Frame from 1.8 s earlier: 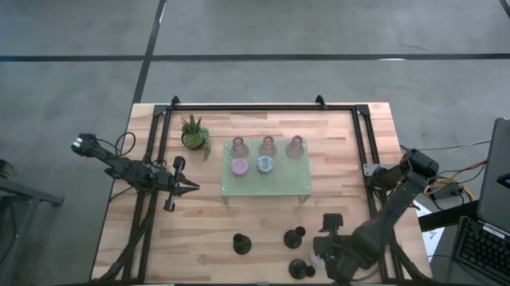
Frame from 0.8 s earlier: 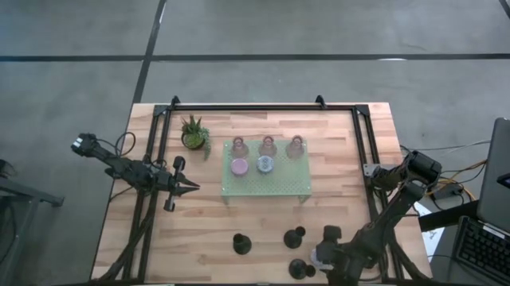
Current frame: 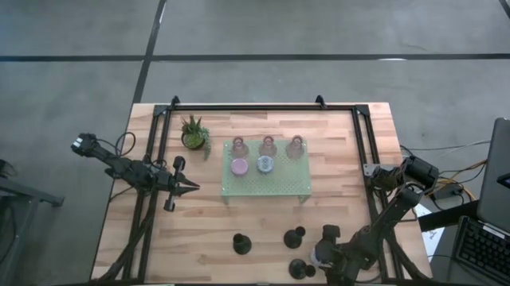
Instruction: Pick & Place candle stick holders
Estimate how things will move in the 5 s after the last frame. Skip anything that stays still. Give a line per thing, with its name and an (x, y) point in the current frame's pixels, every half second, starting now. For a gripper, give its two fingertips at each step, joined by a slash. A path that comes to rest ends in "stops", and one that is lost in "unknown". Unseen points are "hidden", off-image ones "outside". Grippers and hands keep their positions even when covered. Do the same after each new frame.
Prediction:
lavender patterned candle tin: (319, 257) (318, 257) (320, 250) (324, 233) (324, 213) (312, 178) (297, 171) (293, 169) stops
robot's right gripper: (319, 266)/(318, 245) (317, 266)/(316, 246) (317, 264)/(316, 247) (320, 254)/(319, 235) (323, 223)/(323, 205) (308, 184)/(310, 165) (294, 181)/(295, 164) (291, 178)/(293, 162) (291, 175)/(294, 158) (293, 175)/(296, 156) (294, 172)/(298, 153)

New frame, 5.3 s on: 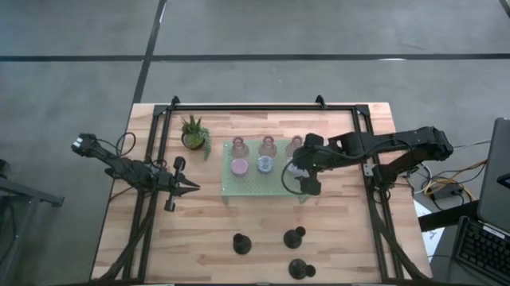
robot's right gripper: (296, 178)/(298, 158) (303, 182)/(303, 175) (302, 178)/(302, 178) (299, 175)/(299, 175) (302, 178)/(302, 178) (313, 191)/(313, 191) (324, 234)/(324, 233) (319, 264)/(318, 263) (315, 271)/(310, 260) (310, 276)/(304, 262) (306, 276)/(300, 263)

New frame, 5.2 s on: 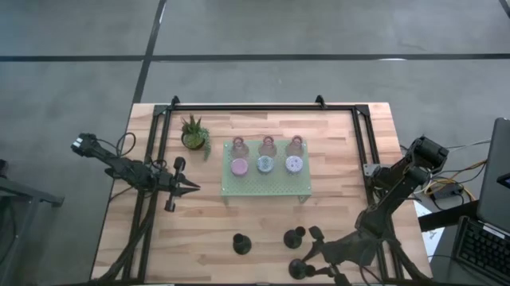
black candlestick holder: (301, 269) (301, 270) (305, 269) (319, 234) (314, 205) (308, 185) (302, 178) (300, 176) stops
robot's right gripper: (305, 275)/(301, 264) (303, 270)/(303, 269) (310, 266)/(310, 266) (323, 228)/(323, 228) (326, 196)/(326, 196) (312, 180)/(312, 180) (305, 172)/(305, 172) (302, 170)/(302, 170) (300, 168)/(300, 167) (299, 169)/(300, 168) (301, 175)/(302, 167)

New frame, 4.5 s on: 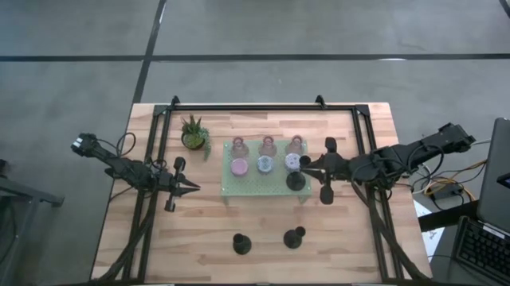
black candlestick holder: (294, 238) (294, 238) (294, 238) (294, 238) (294, 238) (294, 237) (294, 237) (292, 236) (284, 230) (275, 218) (268, 210)
robot's right gripper: (299, 169)/(300, 168) (301, 175)/(302, 167) (303, 178)/(304, 168) (314, 192)/(314, 182) (312, 233)/(310, 224) (300, 238)/(299, 228) (297, 236)/(296, 229) (294, 232)/(293, 231) (289, 226)/(289, 225) (282, 217)/(282, 217) (274, 201)/(274, 201)

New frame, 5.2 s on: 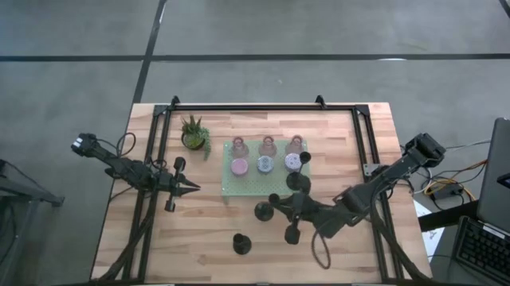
black candlestick holder: (266, 208) (265, 195) (266, 188) (266, 182) (267, 180) stops
robot's right gripper: (271, 201)/(271, 201) (270, 192)/(270, 192) (269, 181)/(269, 181) (269, 176)/(269, 176) (269, 176)/(270, 176) (269, 176)/(270, 175) (267, 181)/(271, 175) (268, 186)/(271, 181) (269, 191)/(271, 188) (271, 207)/(271, 207) (284, 234)/(284, 234)

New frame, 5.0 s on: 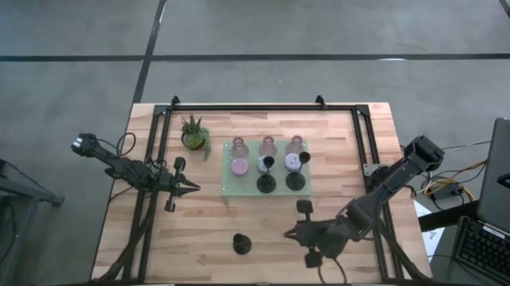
black candlestick holder: (241, 244) (241, 244) (241, 244) (241, 244) (241, 244) (241, 244) (241, 244) (241, 244) (242, 241) (242, 235) (243, 230)
robot's left gripper: (200, 188)/(200, 189) (200, 188)/(200, 189) (200, 187)/(199, 188) (198, 183)/(198, 184) (207, 188)/(205, 193) (217, 217)/(212, 231) (236, 233)/(235, 248) (242, 232)/(242, 246) (243, 234)/(243, 240) (243, 234)/(243, 235) (242, 224)/(242, 225)
robot's right gripper: (284, 234)/(284, 234) (310, 244)/(310, 244) (327, 221)/(327, 221) (339, 210)/(339, 210) (345, 205)/(345, 205) (342, 202)/(342, 202) stops

